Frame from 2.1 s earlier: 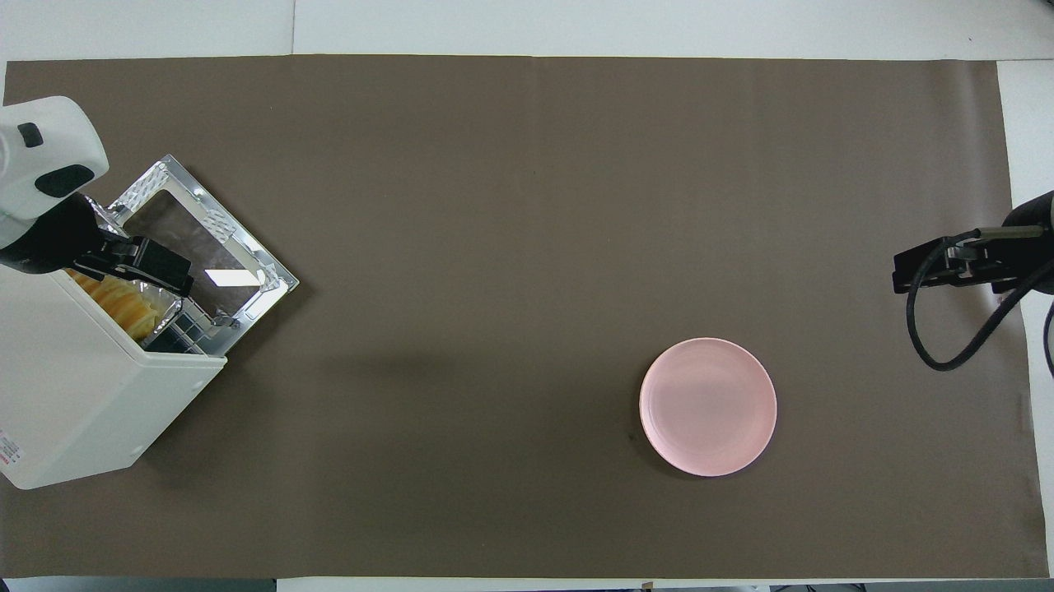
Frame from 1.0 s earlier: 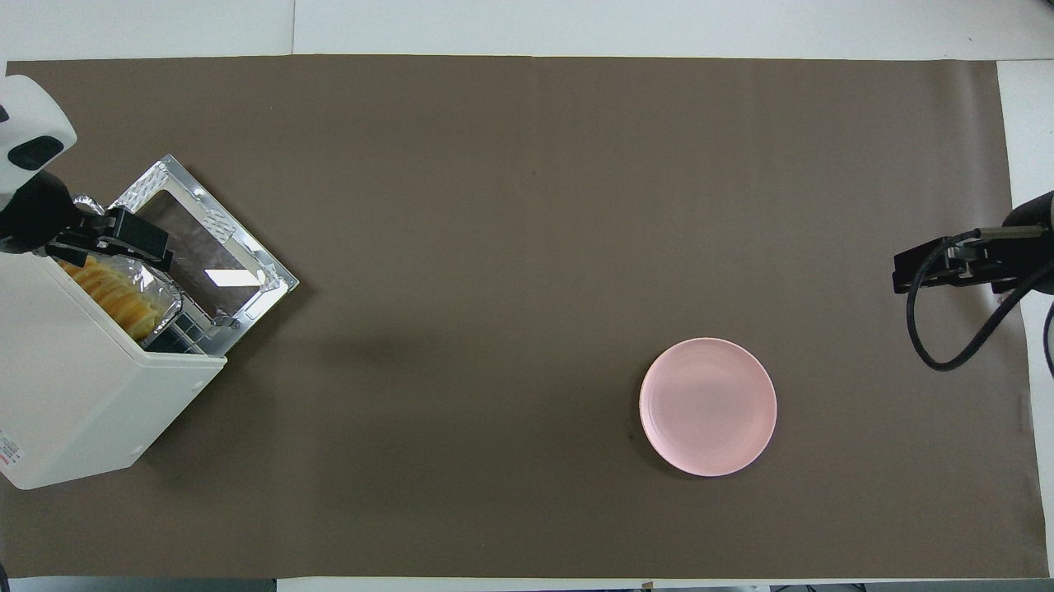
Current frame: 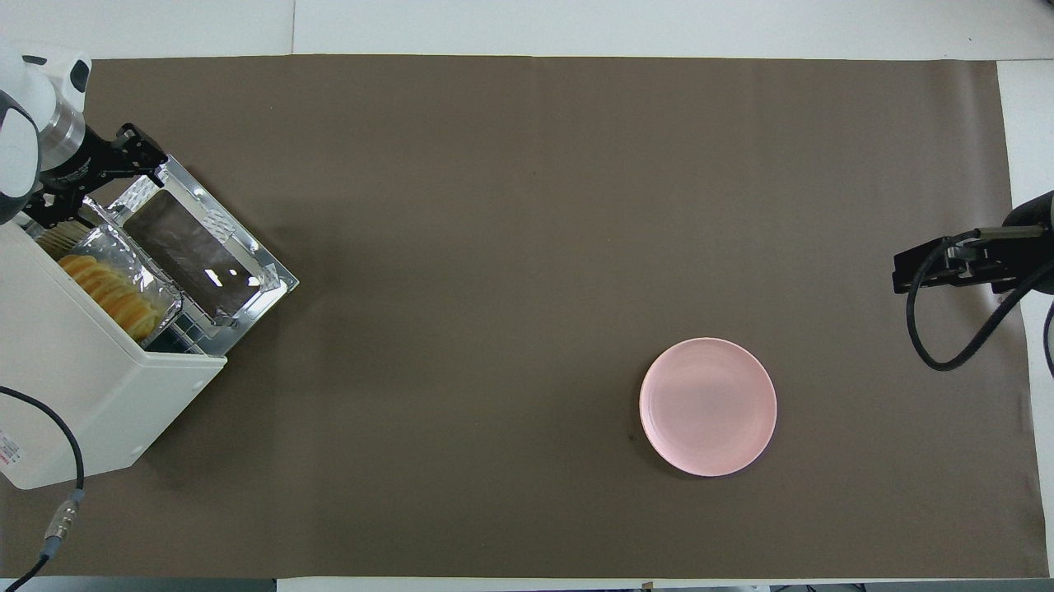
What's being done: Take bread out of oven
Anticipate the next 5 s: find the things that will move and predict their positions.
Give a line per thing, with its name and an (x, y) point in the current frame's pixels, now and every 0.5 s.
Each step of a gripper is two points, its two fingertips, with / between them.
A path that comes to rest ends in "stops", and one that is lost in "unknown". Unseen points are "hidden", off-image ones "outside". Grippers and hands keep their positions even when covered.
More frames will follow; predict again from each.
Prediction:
aluminium foil tray: (107, 273) (107, 273) (107, 273) (109, 273) (119, 261) (159, 238) (315, 265) (511, 323) (523, 325) (534, 332) (534, 332)
golden ridged bread loaf: (109, 296) (109, 296) (109, 296) (111, 295) (123, 273) (164, 240) (315, 270) (505, 330) (517, 334) (527, 337) (527, 337)
robot's left gripper: (151, 181)/(86, 219) (165, 201)/(106, 241) (163, 221)/(106, 260) (150, 236)/(127, 252) (136, 236)/(135, 237) (215, 170)/(214, 170) (424, 221)/(423, 222) (561, 306)/(560, 306) (570, 312)/(568, 312) (595, 307)/(556, 306) (529, 239)/(460, 251)

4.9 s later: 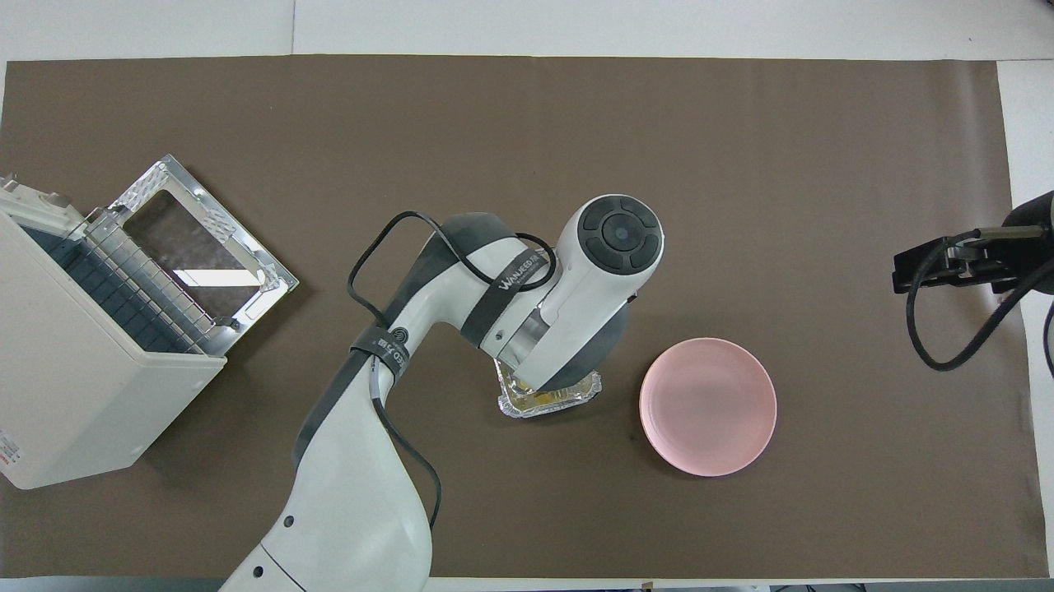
aluminium foil tray: (534, 332) (534, 332) (534, 332) (534, 332) (534, 332) (534, 332) (534, 332) (534, 332) (537, 331) (616, 284) (694, 253)
golden ridged bread loaf: (527, 337) (527, 337) (527, 337) (527, 337) (527, 337) (527, 337) (527, 337) (527, 337) (532, 337) (606, 292) (679, 263)
robot's left gripper: (575, 265)/(510, 271) (331, 201)/(250, 215) (166, 287)/(79, 291) (174, 307)/(88, 309) (162, 301)/(74, 302) (159, 312)/(72, 312) (182, 313)/(96, 311) (176, 313)/(91, 311) stops
robot's right gripper: (991, 282)/(900, 282) (991, 282)/(900, 282) (991, 282)/(900, 282) (968, 272)/(878, 277) (756, 255)/(682, 273) (632, 273)/(571, 290) (623, 291)/(565, 306) (602, 310)/(556, 321) (577, 318)/(576, 318) (636, 279)/(635, 279) (739, 246)/(738, 245)

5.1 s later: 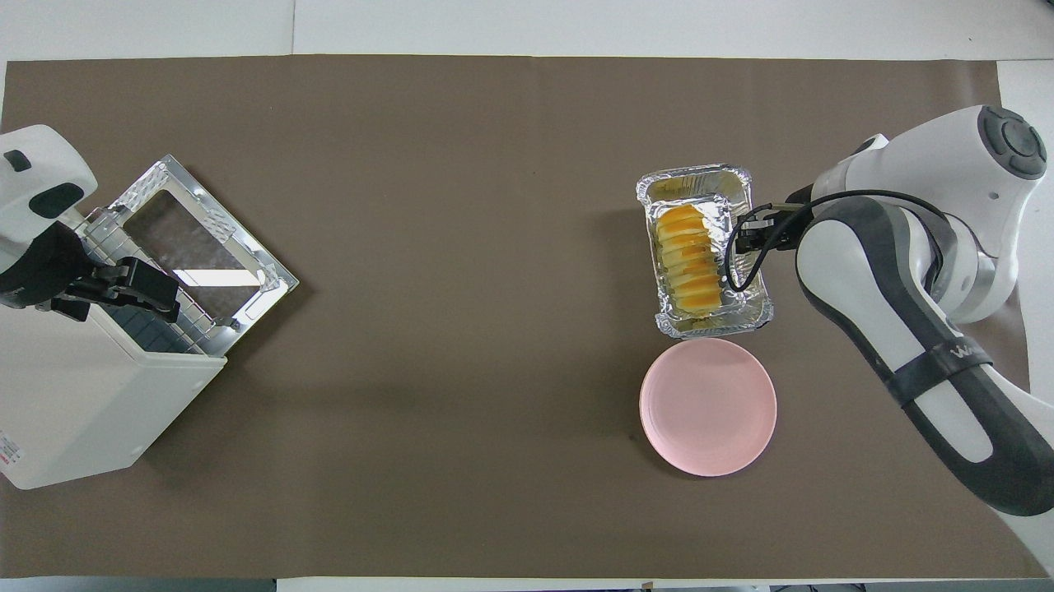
golden ridged bread loaf: (688, 260) (703, 263) (702, 263) (702, 263) (702, 263) (702, 263) (702, 263) (708, 260) (737, 278) (763, 358) (736, 401)
robot's right gripper: (740, 246)/(739, 246) (752, 255)/(749, 254) (788, 229)/(744, 226) (758, 227)/(701, 240) (752, 244)/(702, 254) (735, 256)/(686, 267) (717, 263)/(691, 269) (713, 264)/(705, 265) (764, 291)/(757, 292) (776, 390)/(769, 391) (732, 409)/(727, 410)

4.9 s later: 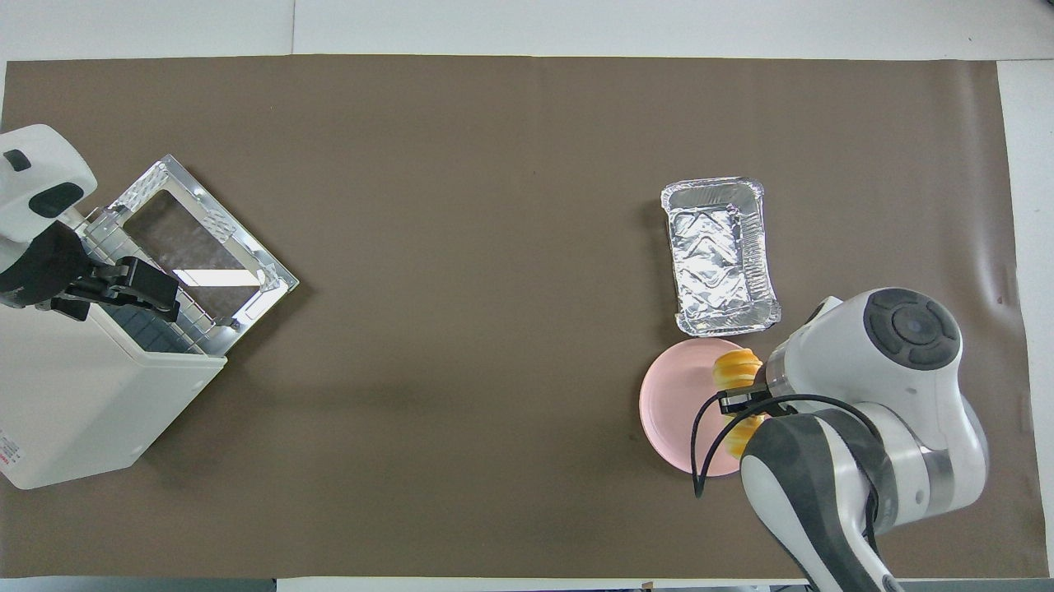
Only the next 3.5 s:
golden ridged bread loaf: (743, 403) (719, 397) (706, 399) stops
robot's right gripper: (746, 407)/(740, 408) (719, 401)/(713, 401) (707, 401)/(701, 402) (730, 386)/(681, 392) (810, 310)/(736, 312) (932, 237)/(841, 241) (949, 250)/(861, 250) (956, 259)/(869, 258)

